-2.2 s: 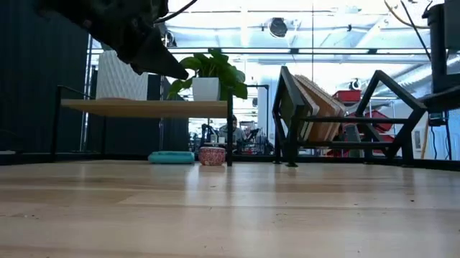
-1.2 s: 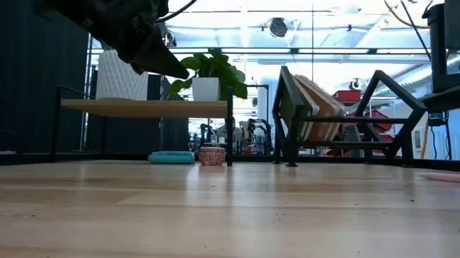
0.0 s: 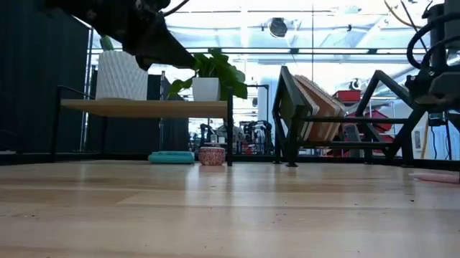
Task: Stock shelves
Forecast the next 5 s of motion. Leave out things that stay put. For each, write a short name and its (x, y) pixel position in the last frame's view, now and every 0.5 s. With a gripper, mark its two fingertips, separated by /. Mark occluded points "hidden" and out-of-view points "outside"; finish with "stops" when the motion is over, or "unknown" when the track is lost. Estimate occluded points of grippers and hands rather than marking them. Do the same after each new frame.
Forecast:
pink pen: (457, 179) (440, 173) (425, 173) (410, 178) (404, 180) stops
left gripper: (195, 63)/(192, 67) (203, 46)/(200, 50) (207, 38)/(204, 43) (209, 38)/(206, 43) (210, 38)/(206, 43) stops
right gripper: (459, 182)/(459, 177) (446, 179)/(444, 173) (426, 175)/(423, 168) (403, 168)/(398, 162) (394, 166)/(388, 159) (395, 169)/(390, 164) (395, 170)/(390, 165) (405, 172)/(399, 168) (427, 178)/(418, 173) (416, 186)/(405, 176) (403, 185)/(397, 175)

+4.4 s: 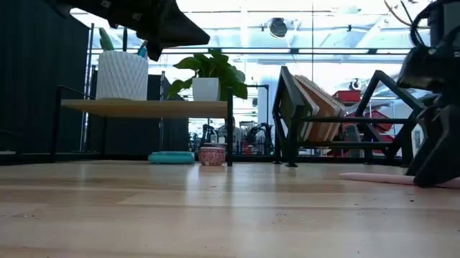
pink pen: (404, 180) (401, 179) (400, 180) (405, 183) (401, 182) (395, 180) (380, 164) (327, 87) (275, 9) (256, 0) (254, 0)
left gripper: (210, 38)/(206, 43) (211, 35)/(207, 41) (211, 33)/(209, 38) (212, 31)/(209, 37) (212, 31)/(209, 37) (212, 31)/(209, 37) (212, 29)/(210, 34) (215, 19)/(212, 24) (217, 10)/(214, 13) outside outside
right gripper: (419, 186)/(407, 176) (406, 185)/(398, 175) (392, 174)/(388, 165) (391, 132)/(383, 127) (438, 140)/(419, 138) (431, 166)/(420, 161) (412, 170)/(408, 164) (343, 89)/(343, 88) (275, 9)/(278, 12) (256, 0)/(259, 0) (254, 0)/(257, 1)

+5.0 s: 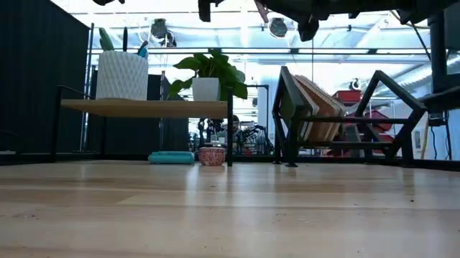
pink pen: (254, 0) (208, 0) (162, 0) (135, 24) (122, 53) (121, 62) (127, 63) (129, 66) stops
left gripper: outside outside outside (139, 26)/(132, 24) (134, 31)/(127, 29) (135, 35)/(127, 33) (140, 36)/(133, 35) (151, 22)/(143, 23) (170, 9)/(164, 15) (198, 36)/(192, 44) (211, 52)/(205, 60)
right gripper: (254, 0)/(257, 1) (255, 26)/(259, 31) (257, 52)/(261, 62) (250, 64)/(255, 78) (244, 61)/(250, 77) (243, 59)/(249, 75) (243, 59)/(249, 75) (247, 49)/(251, 67) (269, 51)/(271, 66) (295, 76)/(296, 89) (293, 72)/(296, 83)

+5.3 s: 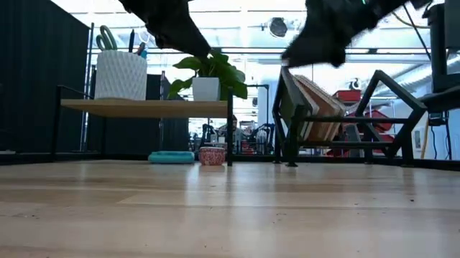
beige spiral notebook: (321, 109) (321, 109) (321, 109) (321, 109) (322, 109) (330, 88) (349, 66) (373, 116) (398, 167) (402, 177) (402, 177)
right gripper: (281, 57)/(286, 66) (315, 65)/(323, 67) (319, 83)/(329, 84) (317, 90)/(325, 92) (317, 91)/(322, 93) (326, 68)/(329, 68) (353, 40)/(356, 38) (399, 85)/(403, 86) (445, 130)/(451, 134) outside (329, 36)/(341, 36)

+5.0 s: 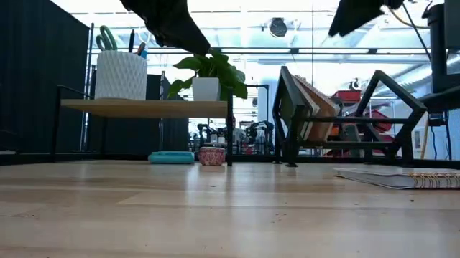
salmon pink spiral notebook: (313, 110) (313, 110) (313, 110) (315, 109) (317, 99) (338, 59) (360, 58) (378, 98) (403, 123) (410, 133) (414, 142)
right gripper: (329, 36)/(341, 36) (316, 65)/(328, 65) (312, 95)/(324, 95) (311, 97)/(317, 98) (313, 87)/(315, 90) (341, 42)/(339, 45) (370, 40)/(368, 44) (391, 78)/(389, 83) (423, 103)/(421, 108) (442, 111)/(441, 119) (459, 104)/(459, 117)

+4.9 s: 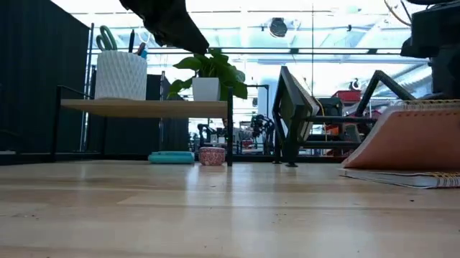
salmon pink spiral notebook: (415, 138) (408, 166) stops
right gripper: (459, 102)/(459, 115) (454, 114)/(456, 127) (459, 111)/(459, 126) (459, 111)/(459, 125) (448, 114)/(454, 124) (433, 116)/(441, 123) (423, 110)/(433, 117) (409, 109)/(432, 113) (343, 70)/(360, 73) (307, 71)/(320, 74) (301, 86)/(313, 90)

